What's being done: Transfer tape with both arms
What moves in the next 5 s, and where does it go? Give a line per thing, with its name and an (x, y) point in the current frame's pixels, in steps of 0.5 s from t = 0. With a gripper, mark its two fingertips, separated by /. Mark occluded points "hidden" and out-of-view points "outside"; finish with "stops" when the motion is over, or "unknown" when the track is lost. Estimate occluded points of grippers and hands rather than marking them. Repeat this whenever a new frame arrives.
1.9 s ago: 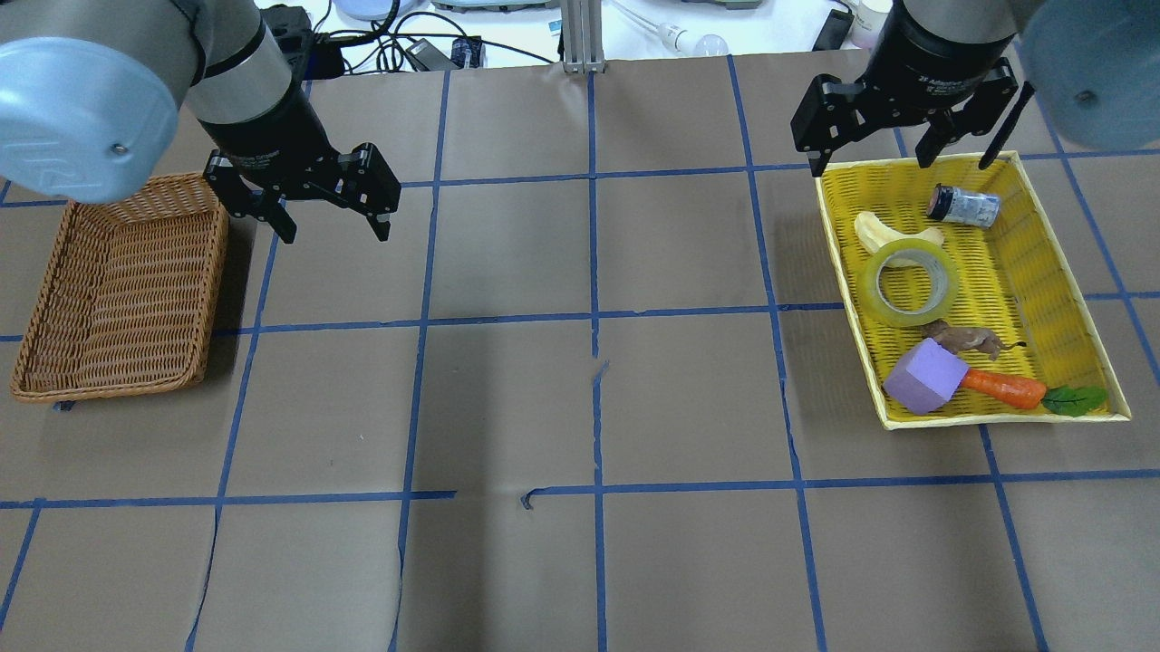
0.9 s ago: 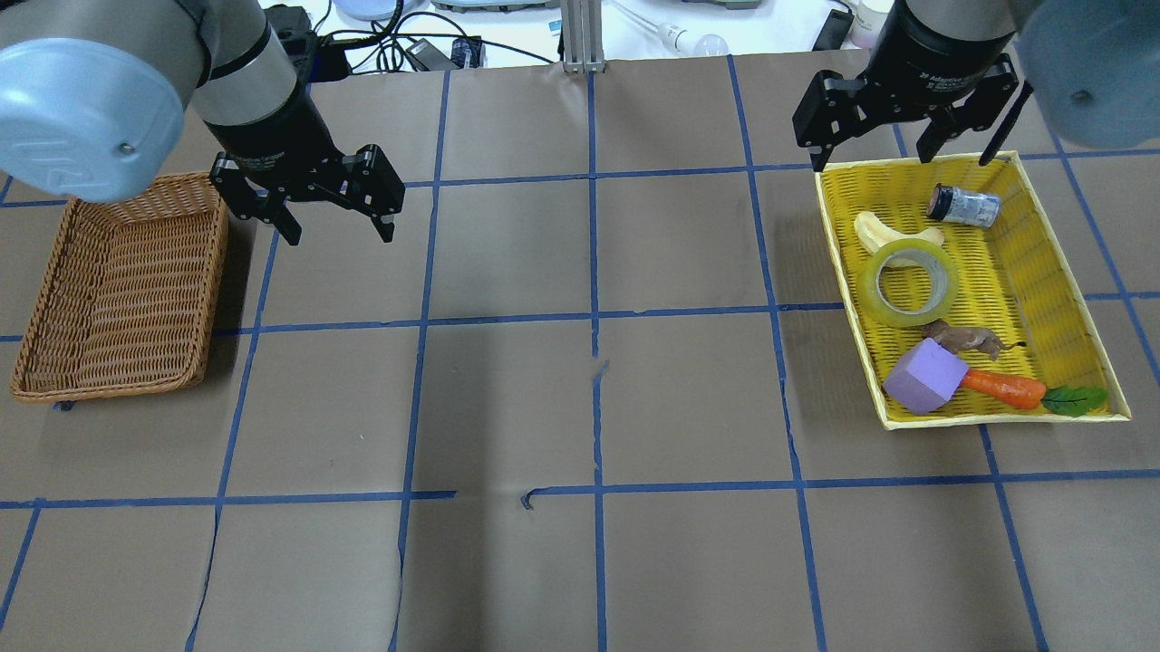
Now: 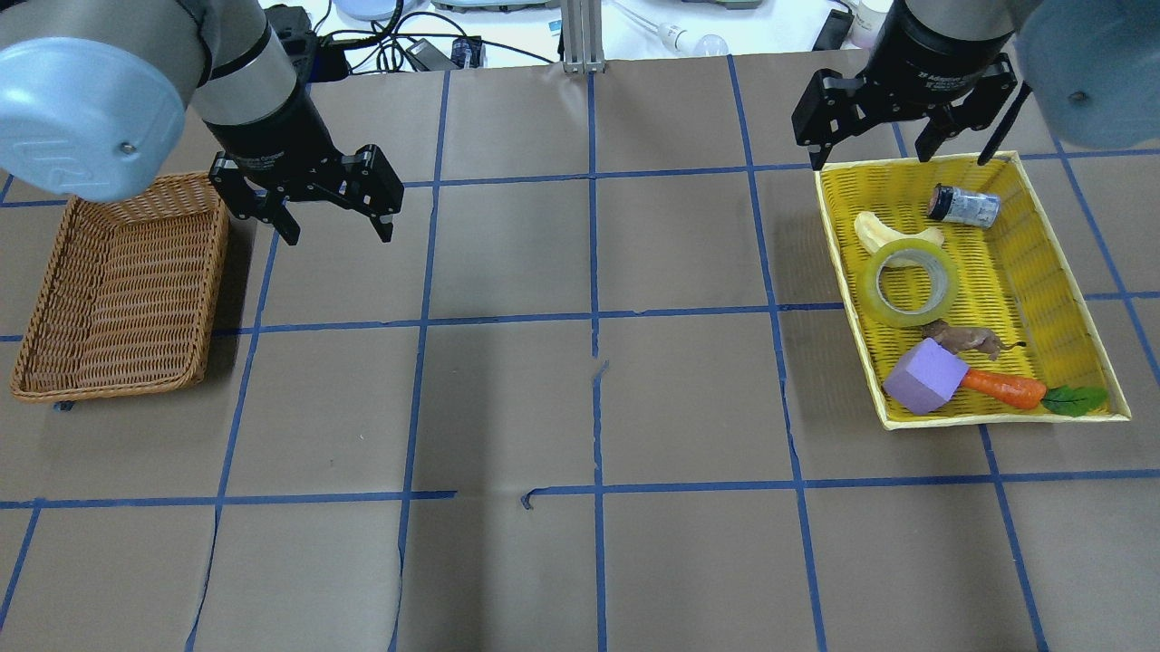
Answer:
yellow tape roll: (908, 283) (908, 283) (908, 283) (908, 283) (908, 283) (910, 283) (914, 285) (916, 289) (915, 293) (914, 279) (910, 241)
toy banana: (895, 234) (895, 234) (895, 234) (895, 234) (895, 234) (896, 234) (899, 235) (901, 235) (901, 235) (906, 235) (921, 233)
small dark jar: (964, 206) (964, 206) (964, 206) (964, 206) (964, 206) (964, 206) hidden hidden hidden hidden (1002, 225)
purple block: (924, 375) (924, 375) (924, 375) (924, 375) (924, 375) (924, 375) (924, 375) (924, 375) (924, 375) (915, 369) (887, 352)
toy carrot: (1029, 391) (1029, 391) (1029, 391) (1029, 391) (1029, 391) (1029, 392) (1028, 394) (1026, 396) (1024, 398) (1011, 398) (974, 396)
robot's right gripper: (818, 161)/(915, 154) (820, 159)/(916, 151) (820, 157)/(916, 149) (821, 158)/(917, 150) (890, 169)/(973, 149) (902, 217)/(963, 186) (890, 256)/(940, 223) (908, 266)/(938, 243) (908, 276)/(942, 249) (920, 262)/(932, 254) (933, 228)/(945, 220)

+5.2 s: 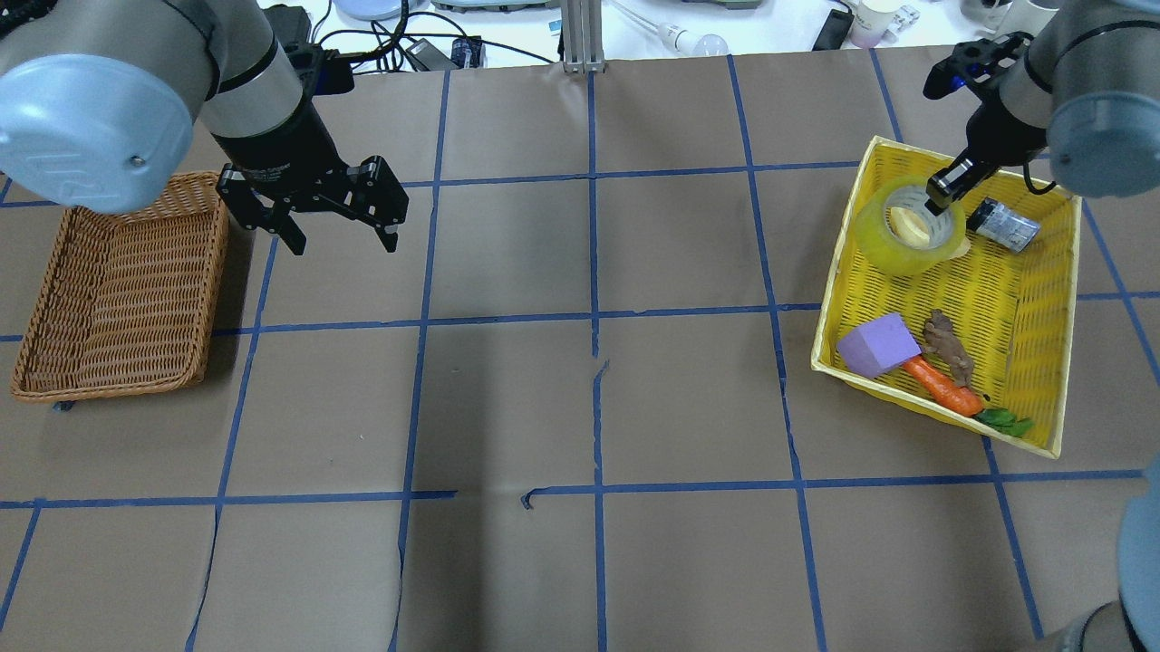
yellow tape roll: (908, 226) (821, 185) (728, 163) (663, 180) (619, 196) (594, 208) stops
robot's left gripper: (305, 248)/(389, 244) (305, 248)/(389, 245) (304, 248)/(389, 245) (304, 249)/(388, 245) (304, 249)/(388, 245) (304, 249)/(388, 245) (303, 237)/(387, 233) (333, 193)/(411, 187) (418, 172)/(488, 163) (485, 169)/(548, 157) (513, 173)/(572, 162)
robot's right gripper: (932, 207)/(944, 200) (870, 166)/(884, 160) (756, 153)/(770, 150) (670, 173)/(684, 173) (621, 193)/(634, 194) (614, 201)/(642, 204) (632, 172)/(698, 172) (759, 163)/(845, 159) (796, 205)/(890, 201) (793, 199)/(887, 195) (793, 196)/(887, 192)

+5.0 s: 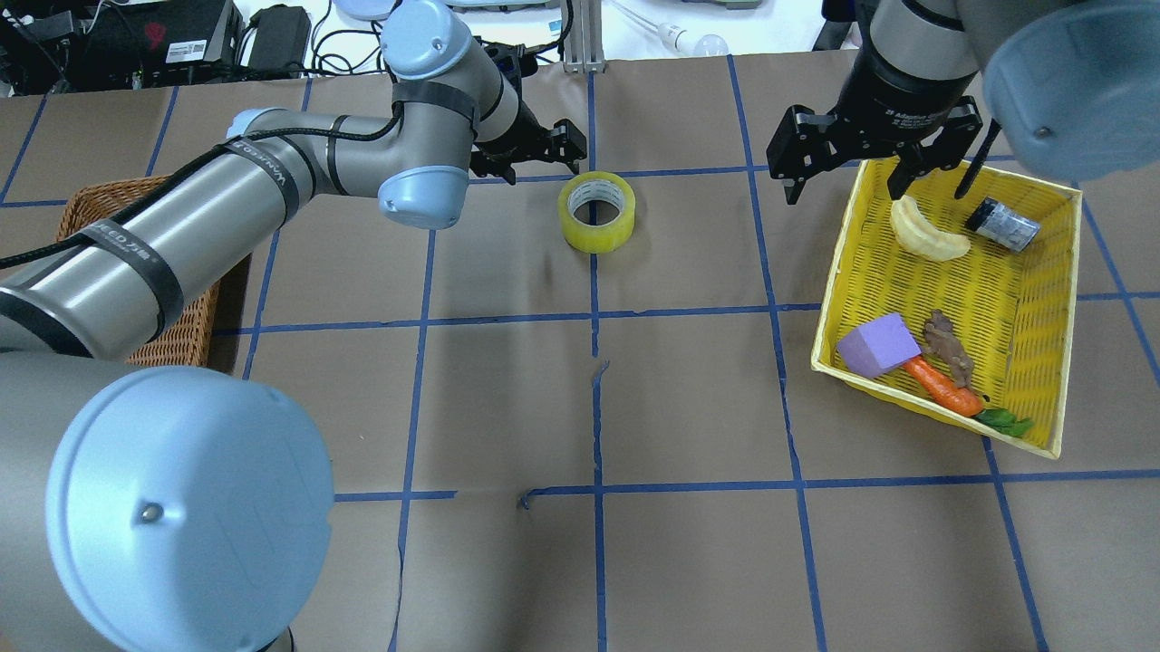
yellow tape roll: (596, 212) (593, 213) (588, 215) (583, 217) (517, 208) (382, 192) (210, 221) (103, 289) (82, 323) (102, 317) (112, 313)
robot's left gripper: (514, 175)/(572, 164) (530, 203)/(586, 192) (536, 215)/(587, 205) (549, 218)/(563, 217) (484, 206)/(499, 206) (341, 193)/(358, 192) (159, 215)/(176, 215) (54, 286)/(69, 287) (39, 319)/(55, 321) (70, 299)/(88, 300) (66, 255)/(129, 252)

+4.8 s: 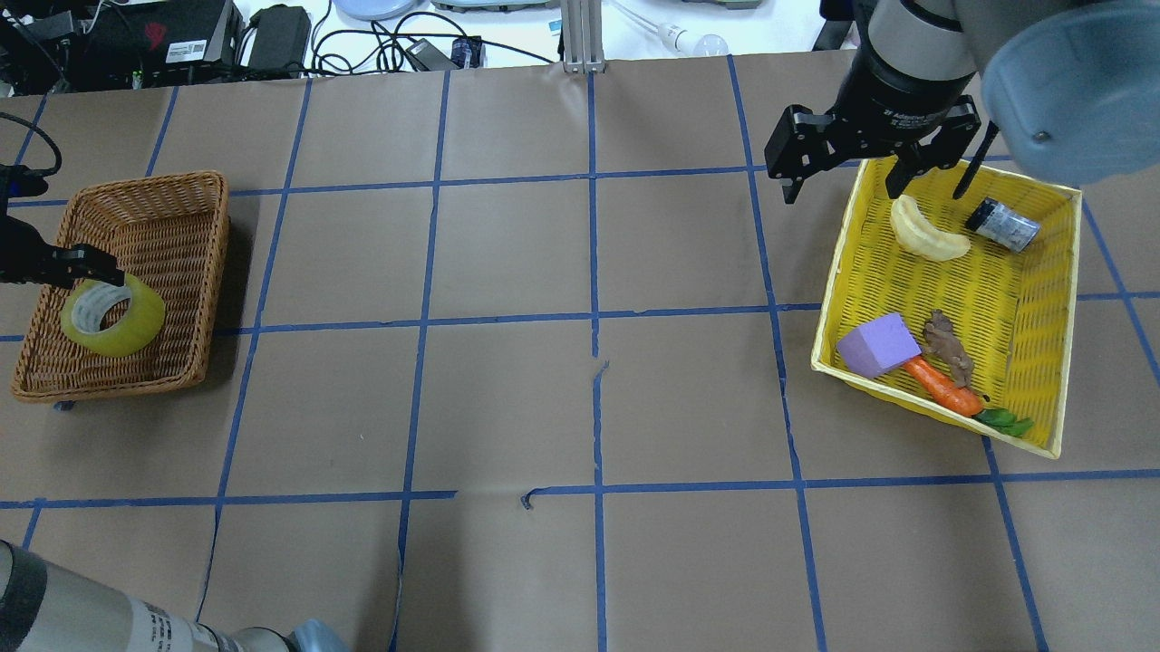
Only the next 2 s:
robot's left gripper: (72, 282)/(114, 279) (83, 215)/(153, 210) (189, 189)/(266, 180) (305, 209)/(388, 208) (309, 217)/(395, 219)

